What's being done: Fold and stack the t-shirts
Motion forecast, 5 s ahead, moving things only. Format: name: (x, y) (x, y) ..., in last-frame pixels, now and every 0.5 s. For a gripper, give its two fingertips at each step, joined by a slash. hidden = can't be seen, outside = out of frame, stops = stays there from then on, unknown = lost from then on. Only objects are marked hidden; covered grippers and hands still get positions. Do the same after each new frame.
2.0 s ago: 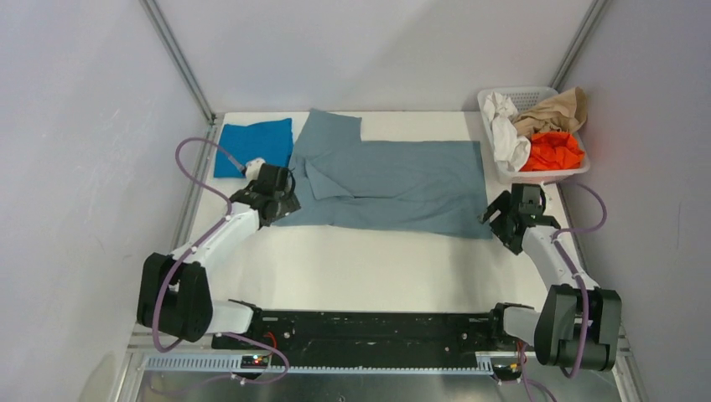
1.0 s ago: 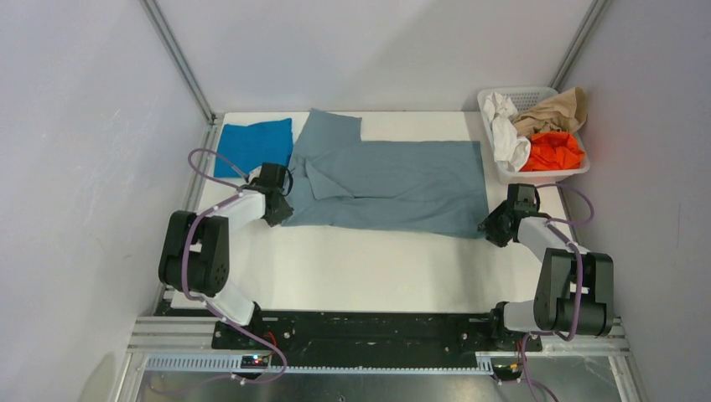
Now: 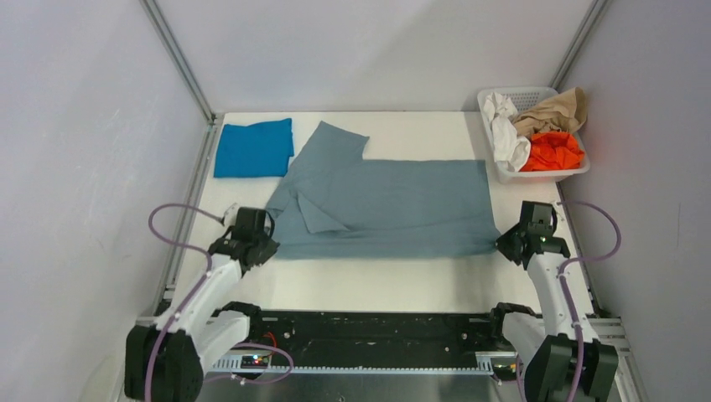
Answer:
grey-blue t-shirt: (379, 203) (378, 221) stops
robot's left gripper: (271, 250)/(271, 250) (274, 278)/(274, 277) (262, 264)/(285, 240) (299, 248)/(328, 234) (311, 248)/(338, 236) (308, 254)/(336, 243) (315, 244)/(343, 232) (329, 223)/(357, 213) (331, 172)/(360, 163) (308, 135)/(331, 125) (310, 137)/(332, 126)
robot's right gripper: (500, 247)/(500, 247) (503, 265)/(503, 265) (496, 239)/(518, 266) (452, 234)/(481, 247) (449, 230)/(478, 242) (451, 229)/(480, 241) (453, 231)/(482, 243) (458, 230)/(487, 243) (460, 222)/(489, 235) (456, 210)/(484, 222) (459, 210)/(488, 222)

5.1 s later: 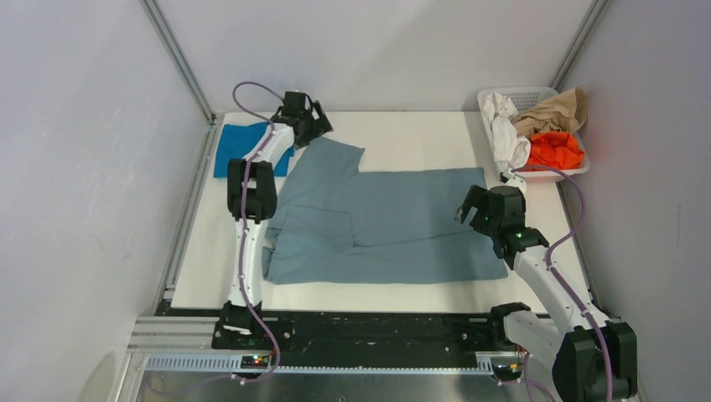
grey-blue t-shirt: (378, 221) (378, 221) (378, 221) (378, 222) (378, 222) (378, 222) (378, 222) (378, 223) (378, 225) (380, 231) (382, 239)
robot's left gripper: (310, 142)/(331, 130) (314, 146)/(333, 131) (330, 155)/(340, 149) (332, 156)/(332, 156) (332, 157)/(332, 157) (332, 153)/(332, 153) (332, 154)/(332, 154) (332, 154)/(332, 154) (331, 157)/(331, 157) (329, 182)/(329, 182) (314, 208)/(314, 208)
robot's right gripper: (460, 210)/(489, 222) (460, 211)/(489, 222) (461, 210)/(490, 222) (458, 204)/(488, 214) (454, 154)/(482, 163) (455, 164)/(481, 170) (460, 174)/(478, 179) (466, 179)/(466, 179) (464, 184)/(464, 184) (459, 195)/(459, 195) (471, 211)/(471, 211)

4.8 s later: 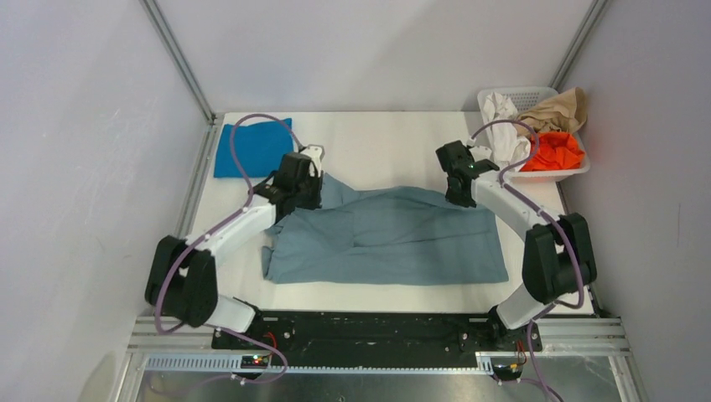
robot's left gripper: (320, 199)/(320, 199) (309, 218)/(309, 218) (305, 230)/(305, 230) (294, 263)/(320, 256) (296, 229)/(327, 221) (322, 252)/(352, 254) (326, 272)/(354, 282) (317, 225)/(349, 225) (304, 271)/(334, 270) (301, 262)/(331, 259) (290, 243)/(317, 229)
robot's right gripper: (463, 202)/(463, 202) (476, 218)/(476, 218) (475, 224)/(476, 224) (483, 238)/(512, 258) (447, 227)/(476, 239) (448, 231)/(476, 242) (450, 232)/(479, 243) (449, 233)/(477, 244) (451, 234)/(479, 244) (448, 235)/(477, 246) (363, 249)/(384, 255)

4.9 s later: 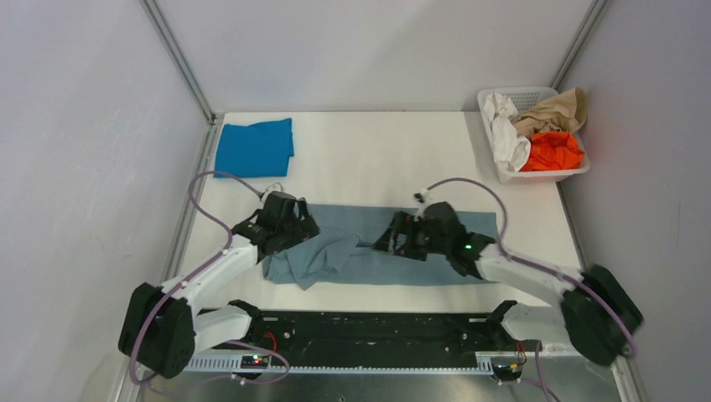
grey-blue t-shirt: (383, 244) (383, 244) (382, 243) (382, 243) (382, 243) (384, 240) (397, 224) stops
robot's left gripper: (291, 242)/(318, 229) (292, 243)/(317, 229) (290, 241)/(315, 227) (289, 241)/(314, 226) (291, 237)/(315, 223) (314, 248)/(342, 238) (351, 183)/(375, 172) (387, 138)/(400, 120) (384, 109)/(400, 96) (350, 192)/(378, 190) (345, 293)/(370, 297)
robot's right gripper: (372, 247)/(394, 252) (329, 250)/(345, 257) (337, 247)/(341, 249) (354, 247)/(358, 248) (381, 215)/(410, 222) (442, 228)/(468, 243) (426, 237)/(452, 248) (365, 284)/(386, 281) (387, 277)/(411, 272) (412, 297)/(440, 295) (412, 308)/(437, 305)

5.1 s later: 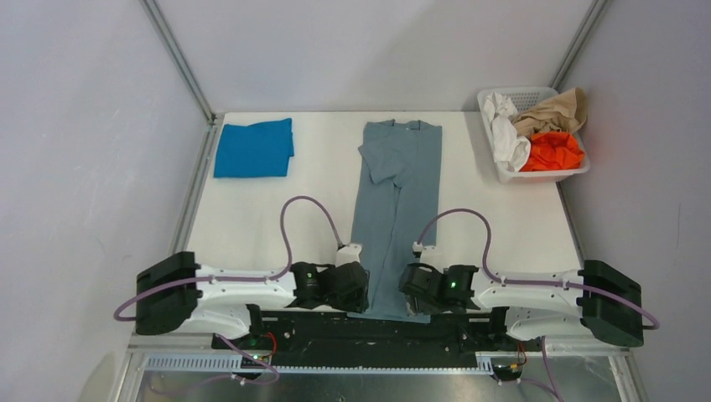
grey-blue t-shirt: (396, 221) (396, 221) (396, 221) (396, 221) (396, 221) (396, 223) (396, 227) (399, 203) (397, 189) stops
robot's left gripper: (349, 300)/(367, 304) (360, 305)/(361, 305) (357, 305)/(358, 305) (358, 305)/(358, 305) (358, 305)/(358, 305) (356, 306)/(356, 306) (356, 310)/(356, 310) (367, 247)/(368, 247) (368, 195)/(368, 195) (370, 191)/(371, 190) (344, 179)/(372, 175)
robot's right gripper: (410, 308)/(434, 305) (428, 311)/(435, 311) (429, 315)/(429, 315) (414, 318)/(425, 316) (420, 316)/(422, 315) (428, 315)/(428, 315) (428, 323)/(428, 323) (424, 270)/(424, 270) (427, 205)/(427, 205) (427, 195)/(427, 195) (420, 179)/(447, 186)

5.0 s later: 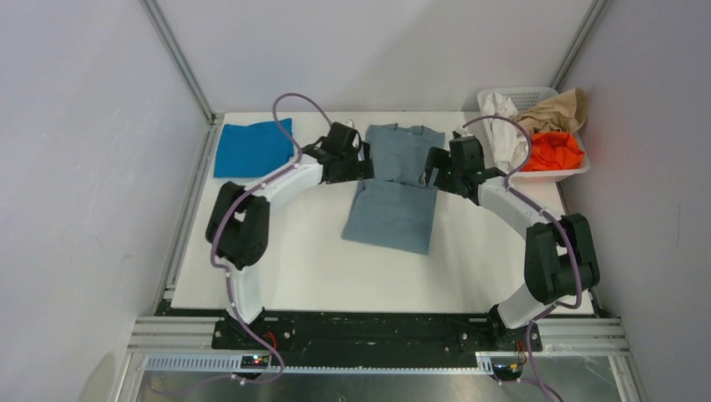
grey-blue t-shirt: (397, 189) (397, 189) (397, 188) (398, 188) (398, 189) (397, 204) (394, 250) (394, 250) (400, 241) (405, 234) (405, 231)
robot's left gripper: (345, 179)/(373, 175) (321, 223)/(350, 218) (337, 239)/(356, 236) (355, 236)/(355, 236) (355, 236)/(355, 236) (344, 249)/(344, 249) (329, 274)/(329, 274) (320, 258)/(320, 258) (351, 209)/(351, 209) (381, 181)/(381, 181) (396, 179)/(396, 179)
robot's right gripper: (420, 179)/(447, 186) (398, 230)/(428, 229) (410, 254)/(436, 258) (413, 251)/(431, 256) (420, 247)/(429, 250) (416, 265)/(416, 265) (397, 335)/(397, 335) (399, 308)/(399, 308) (429, 262)/(429, 262) (449, 241)/(449, 241) (456, 229)/(456, 229)

